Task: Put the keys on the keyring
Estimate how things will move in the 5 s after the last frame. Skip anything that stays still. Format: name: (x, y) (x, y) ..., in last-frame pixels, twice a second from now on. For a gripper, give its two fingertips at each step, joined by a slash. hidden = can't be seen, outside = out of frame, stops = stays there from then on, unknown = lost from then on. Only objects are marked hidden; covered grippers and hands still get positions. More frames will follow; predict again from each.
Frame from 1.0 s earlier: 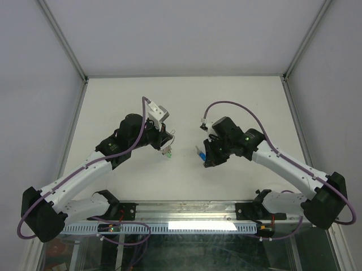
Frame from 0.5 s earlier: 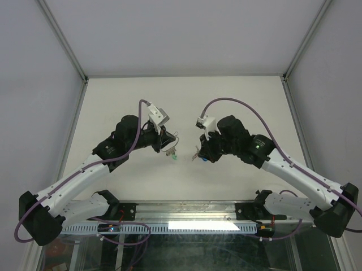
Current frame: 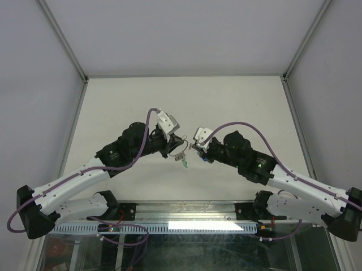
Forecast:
red-tagged key: (192, 146) (189, 144) (187, 143) (186, 142) (186, 141) (185, 139) (185, 137) (184, 136) (185, 136) (189, 138) (190, 144)
robot's left gripper: (182, 140)/(183, 141) (181, 137)/(182, 138) (182, 138)/(183, 139) (183, 138)/(183, 139) (183, 138)/(184, 139) (184, 138)/(185, 138) (185, 137)/(186, 138) (185, 137)/(186, 138) (187, 140)/(187, 140) (189, 144)/(189, 145) (191, 149)/(191, 150)
robot's right gripper: (192, 146)/(192, 146) (190, 141)/(190, 141) (188, 140)/(188, 140) (186, 138)/(186, 138) (187, 137)/(187, 137) (187, 137)/(187, 137) (188, 136)/(188, 136) (189, 134)/(189, 134) (192, 132)/(192, 132) (194, 134)/(195, 133) (203, 132)/(206, 129)

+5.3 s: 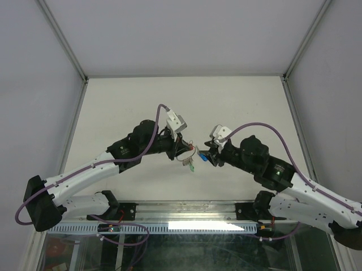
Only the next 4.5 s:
keyring with green-tagged keys: (187, 155) (182, 149) (183, 149) (184, 150) (183, 153) (170, 159) (168, 162) (165, 158) stops
red-tagged key: (191, 147) (187, 143) (190, 144) (193, 148) (195, 151) hidden (178, 157) (176, 151) stops
robot's left gripper: (190, 146)/(190, 147) (187, 143)/(187, 143) (189, 143)/(189, 144) (187, 140)/(188, 141) (168, 129)/(178, 136) (146, 121)/(160, 126) (138, 121)/(153, 126) (138, 124)/(155, 128) (124, 120)/(146, 122) (118, 129)/(139, 131)
robot's right gripper: (200, 150)/(204, 143) (194, 155)/(199, 148) (189, 146)/(192, 142) (190, 145)/(190, 145) (193, 144)/(193, 144) (178, 156)/(178, 156) (173, 155)/(173, 155) (172, 143)/(181, 141) (201, 126)/(217, 121) (223, 137)/(241, 133)

